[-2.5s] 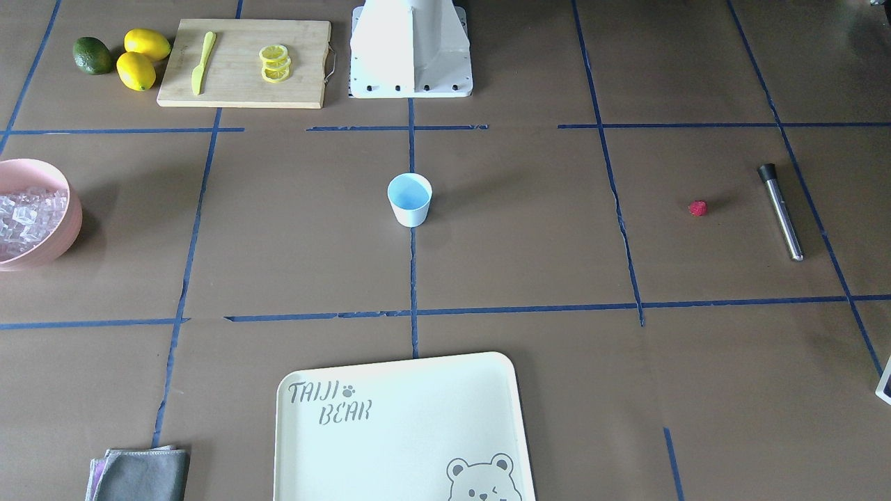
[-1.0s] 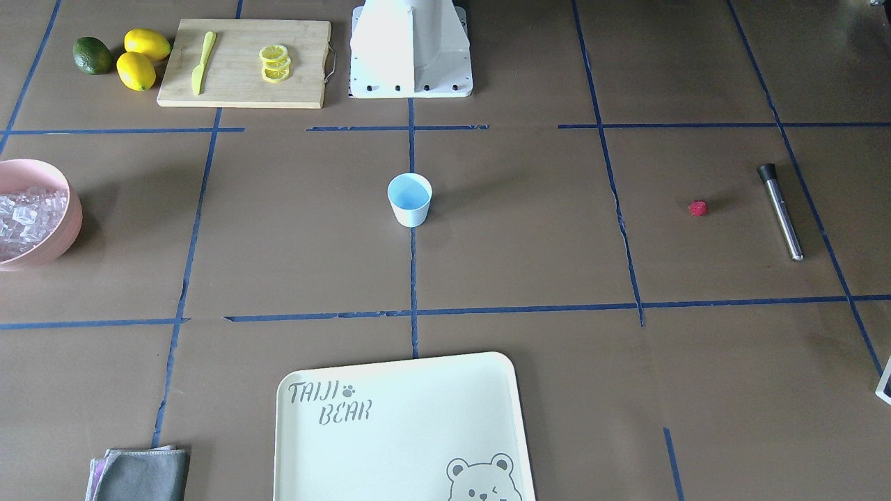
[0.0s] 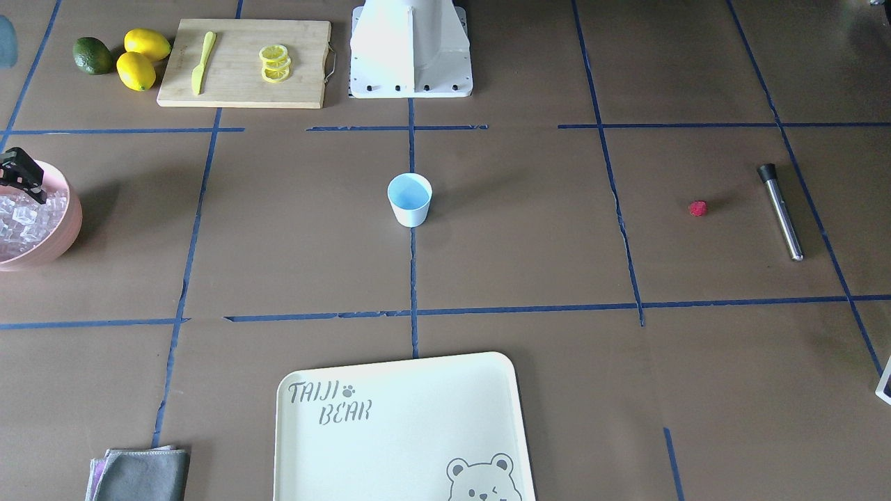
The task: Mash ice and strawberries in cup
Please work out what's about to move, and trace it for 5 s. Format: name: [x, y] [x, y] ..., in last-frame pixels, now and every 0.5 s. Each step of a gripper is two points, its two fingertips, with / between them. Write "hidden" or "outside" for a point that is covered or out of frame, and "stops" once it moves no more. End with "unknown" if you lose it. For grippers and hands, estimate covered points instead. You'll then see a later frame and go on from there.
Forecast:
clear ice cube: [24, 216] [24, 216] [24, 216] [24, 216] [24, 216] [31, 213] [57, 213] [149, 225] [240, 212] [331, 198] [415, 185]
robot's right gripper: [44, 200]/outside [47, 203]/[5, 210] [44, 208]/[8, 213] [42, 209]/[13, 214] [39, 211]/[20, 214] [38, 208]/[24, 210] [69, 212]/[53, 215] [201, 225]/[186, 229] [342, 212]/[329, 213] [421, 196]/[409, 196] [421, 190]/[409, 191]

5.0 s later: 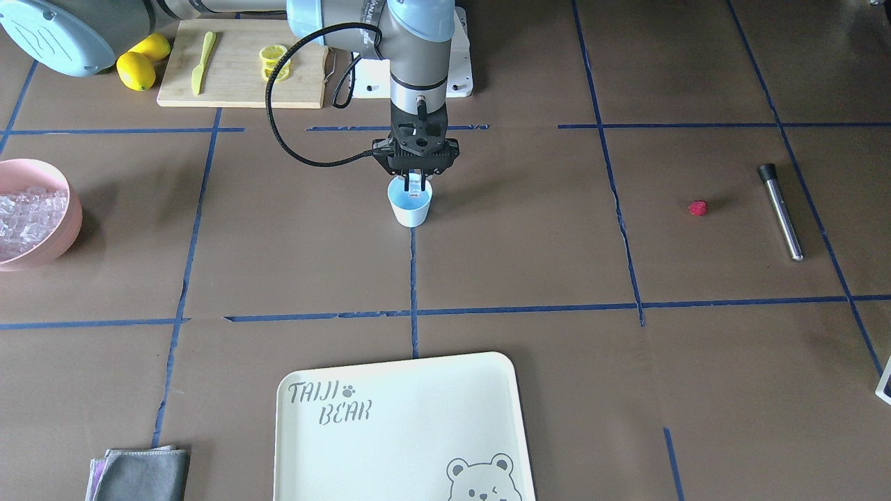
robot's right gripper: [422, 191]/[410, 191] [420, 187]/[404, 187] [438, 180]/[392, 181] [423, 177]/[371, 179] [294, 195]/[236, 204] [144, 202]/[82, 216] [66, 182]/[4, 195] [40, 181]/outside [29, 188]/outside [25, 193]/outside [22, 198]/outside

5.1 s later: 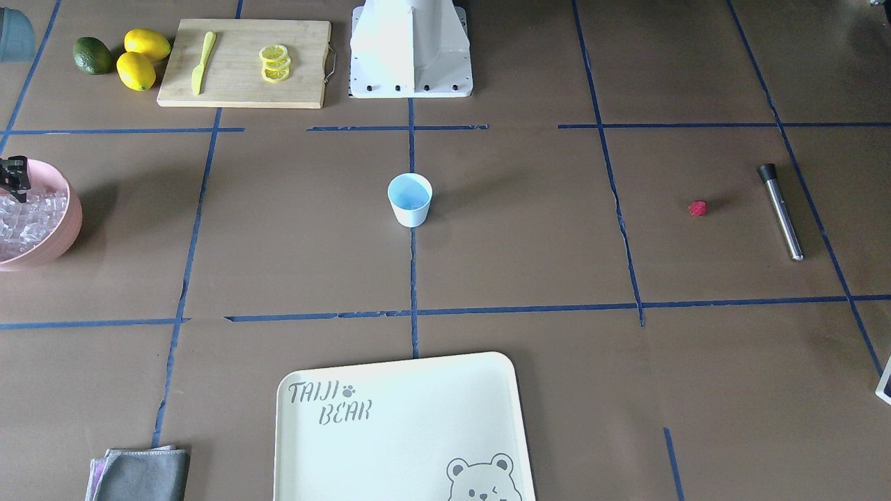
clear ice cube: hidden hidden hidden hidden [224, 204] [327, 188] [408, 175] hidden hidden hidden hidden
robot's right gripper: [21, 198]/outside [7, 201]/outside [4, 198]/outside [75, 215]/[60, 218] [250, 196]/[236, 198] [367, 173]/[354, 174] [423, 178]/[410, 178] [424, 185]/[412, 184] [431, 186]/[396, 184] [426, 185]/[373, 183] [303, 209]/[245, 214]

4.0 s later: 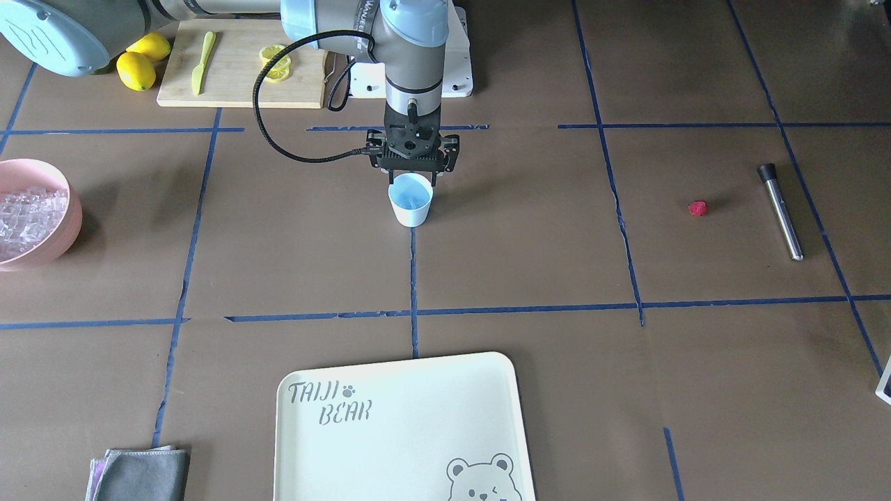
clear ice cube: [3, 227] [3, 227] [3, 227] [3, 227] [3, 227] [3, 227] [3, 227] [3, 227] [3, 227] [7, 223] [20, 218]
robot's right gripper: [431, 186]/[396, 184] [426, 185]/[374, 183] [305, 209]/[247, 214] [124, 204]/[56, 217] [22, 194]/outside [5, 214]/outside [7, 218]/outside [12, 221]/outside [12, 225]/outside [8, 225]/outside [40, 214]/[23, 219]

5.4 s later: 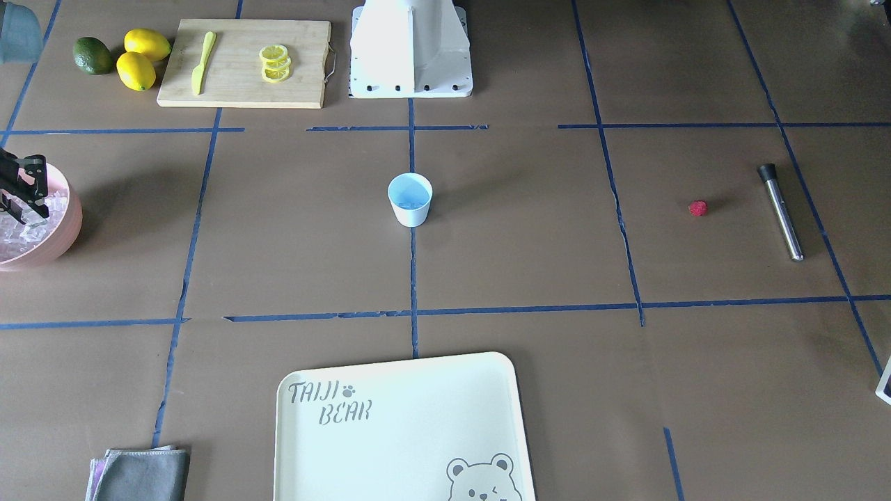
clear ice cube: [32, 216] [153, 219] [270, 220] [349, 207] [416, 196] [412, 192] [411, 192] hidden hidden hidden hidden
robot's right gripper: [70, 220]/[54, 226] [183, 227]/[166, 232] [320, 209]/[305, 212] [417, 197]/[403, 199] [419, 196]/[406, 198] [418, 189]/[405, 190] [426, 185]/[393, 186] [416, 191]/[363, 194] [289, 243]/[225, 253] [73, 256]/outside outside

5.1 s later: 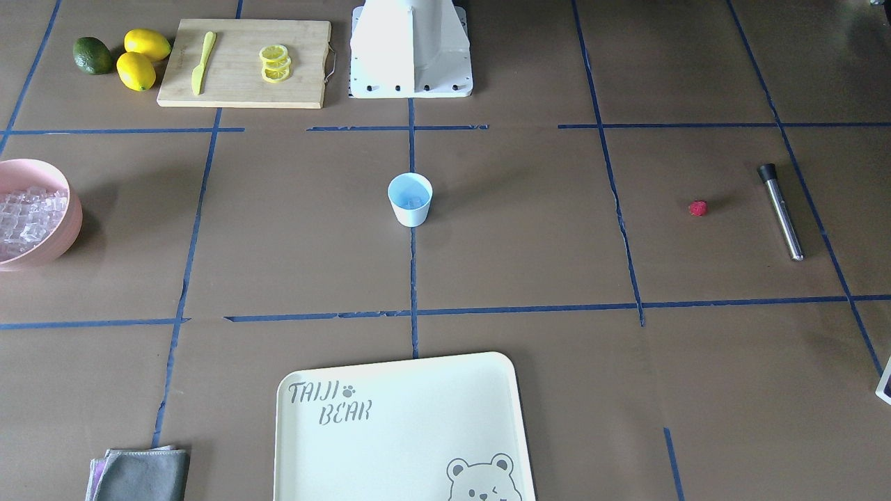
red strawberry: [697, 209] [697, 209] [697, 209] [697, 209] [697, 209] [698, 209] [699, 208] [689, 210] [660, 217] [563, 201] [466, 184]
robot's left gripper: outside outside [831, 213]/[783, 204] [755, 214]/[711, 208] [720, 210]/[678, 206] [713, 212]/[677, 209] [703, 212]/[689, 211] [691, 215]/[677, 213] [645, 223]/[629, 221] [528, 197]/[512, 198] [445, 177]/[429, 178]

